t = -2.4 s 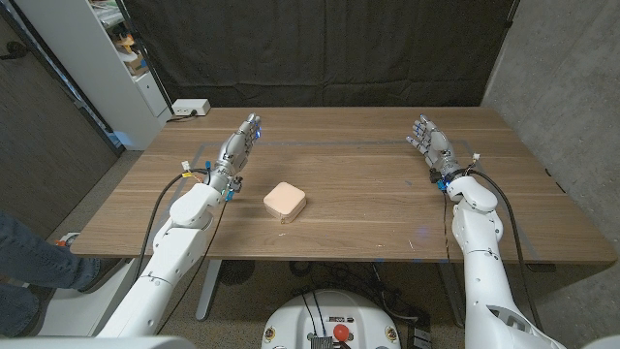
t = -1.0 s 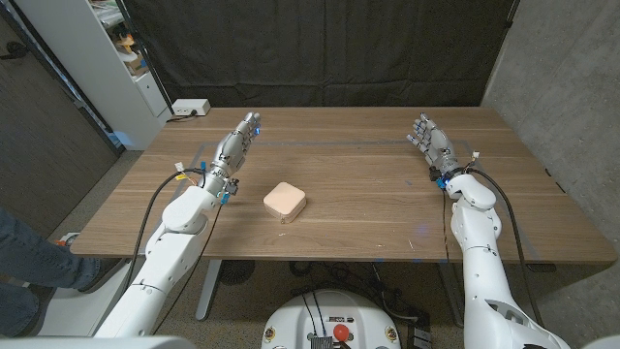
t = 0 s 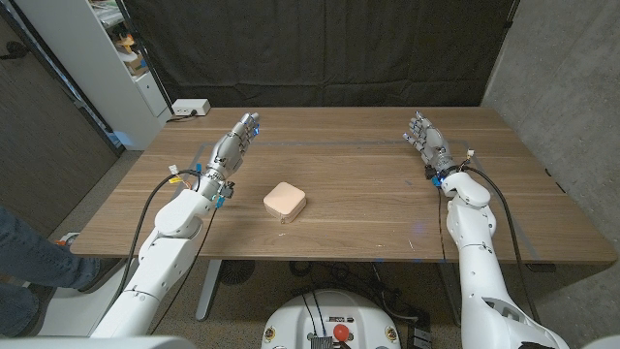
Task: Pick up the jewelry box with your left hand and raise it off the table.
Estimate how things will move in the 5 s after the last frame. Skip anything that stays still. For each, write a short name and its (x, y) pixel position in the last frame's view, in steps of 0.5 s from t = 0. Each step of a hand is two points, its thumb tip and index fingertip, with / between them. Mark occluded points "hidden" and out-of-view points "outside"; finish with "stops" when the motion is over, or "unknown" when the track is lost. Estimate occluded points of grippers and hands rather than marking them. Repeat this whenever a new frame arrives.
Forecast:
left robot hand: (256, 114)/(249, 114) (258, 114)/(250, 115) (259, 114)/(251, 116) (260, 114)/(252, 117) (260, 114)/(253, 117) (256, 113)/(251, 116) (253, 117)/(249, 117) (250, 125)/(250, 116) (249, 129)/(248, 115) (251, 132)/(247, 114) (253, 135)/(246, 113)

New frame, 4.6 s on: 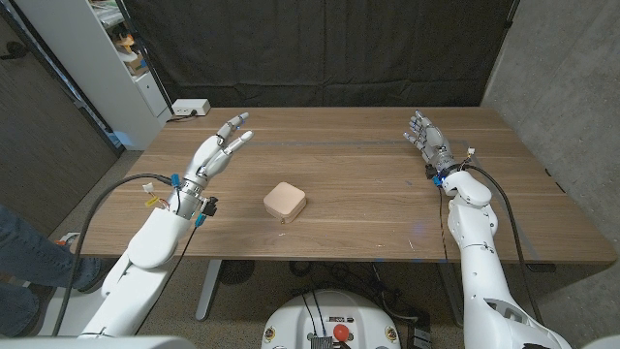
left robot hand: (251, 133)/(247, 113) (253, 136)/(246, 113) (255, 138)/(245, 112) (257, 141)/(243, 111) (259, 143)/(245, 110) (263, 145)/(247, 110) (264, 151)/(251, 111) (268, 156)/(254, 111) (270, 161)/(258, 115) (270, 165)/(263, 119) (271, 171)/(268, 126)

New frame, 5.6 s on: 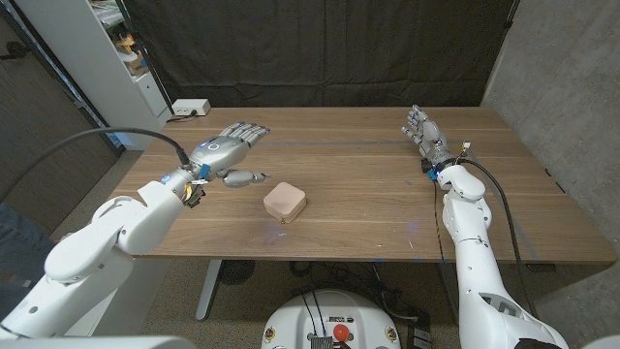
left robot hand: (270, 176)/(269, 130) (271, 183)/(270, 136) (272, 189)/(273, 142) (273, 194)/(276, 147) (273, 200)/(279, 152) (272, 204)/(281, 156) (272, 209)/(283, 160) (273, 214)/(286, 164) (275, 215)/(285, 166) stops
right robot hand: (418, 111)/(415, 106) (419, 109)/(416, 104) (421, 108)/(418, 102) (423, 107)/(420, 101) (425, 106)/(422, 100) (425, 105)/(422, 99) (425, 105)/(422, 98) (425, 104)/(422, 98) (428, 105)/(425, 99) stops

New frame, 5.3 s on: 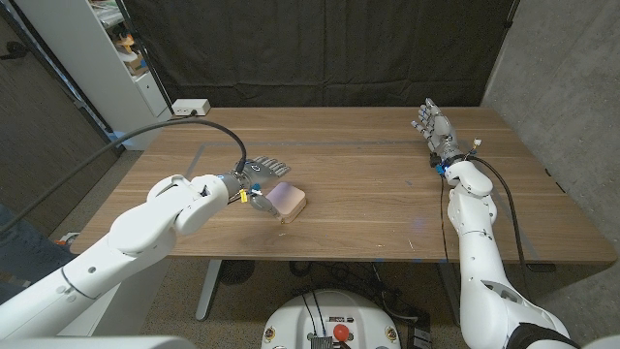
left robot hand: (280, 215)/(290, 169) (282, 218)/(293, 172) (284, 220)/(296, 174) (285, 221)/(298, 177) (287, 220)/(301, 180) (288, 223)/(303, 185) (290, 226)/(306, 188) (293, 227)/(308, 190) (294, 222)/(310, 188) (298, 219)/(312, 186) (301, 218)/(313, 185)

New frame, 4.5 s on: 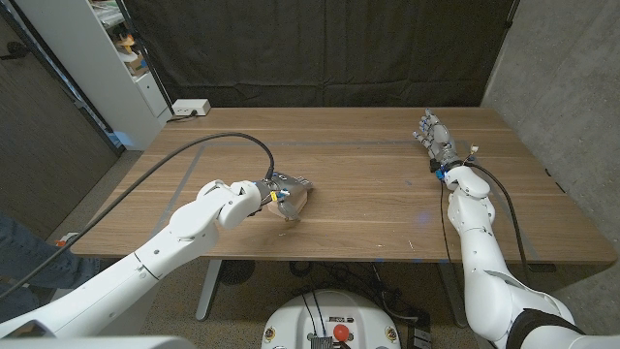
pink jewelry box: (288, 199) (289, 198) (286, 194) (283, 190) (280, 186) (279, 182) (280, 175) (281, 169) (280, 161) (278, 152) (276, 146)
left robot hand: (298, 219)/(312, 186) (301, 218)/(313, 185) (299, 214)/(310, 181) (297, 209)/(306, 176) (295, 205)/(304, 171) (294, 200)/(303, 166) (294, 193)/(304, 158) (294, 187)/(304, 151) (293, 179)/(304, 143) (292, 171)/(302, 134) (291, 167)/(301, 128)
right robot hand: (431, 115)/(428, 110) (431, 114)/(428, 109) (430, 111)/(426, 105) (429, 109)/(425, 103) (429, 107)/(426, 101) (430, 106)/(427, 100) (433, 104)/(430, 98) (435, 102)/(432, 96) stops

